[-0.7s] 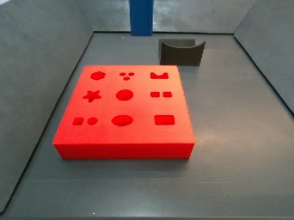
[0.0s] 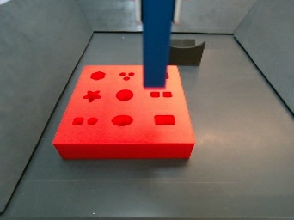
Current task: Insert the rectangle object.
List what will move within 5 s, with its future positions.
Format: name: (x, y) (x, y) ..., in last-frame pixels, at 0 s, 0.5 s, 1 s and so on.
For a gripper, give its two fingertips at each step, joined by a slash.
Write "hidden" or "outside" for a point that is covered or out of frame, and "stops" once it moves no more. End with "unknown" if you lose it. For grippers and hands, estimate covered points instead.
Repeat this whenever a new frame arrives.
blue rectangular peg: (157, 28) (165, 28) (177, 33) (194, 45) (199, 57) (189, 69) (185, 71) (176, 76) (170, 81) (178, 95) (179, 104)
gripper: (173, 20)/(141, 20) (183, 21)/(153, 22) (188, 22)/(159, 23) (206, 42)/(178, 43) (211, 55)/(185, 55) (202, 67)/(176, 68) (197, 70)/(171, 70) (192, 78)/(167, 78) (181, 79)/(156, 78) (192, 98)/(169, 97) (190, 103)/(168, 102)

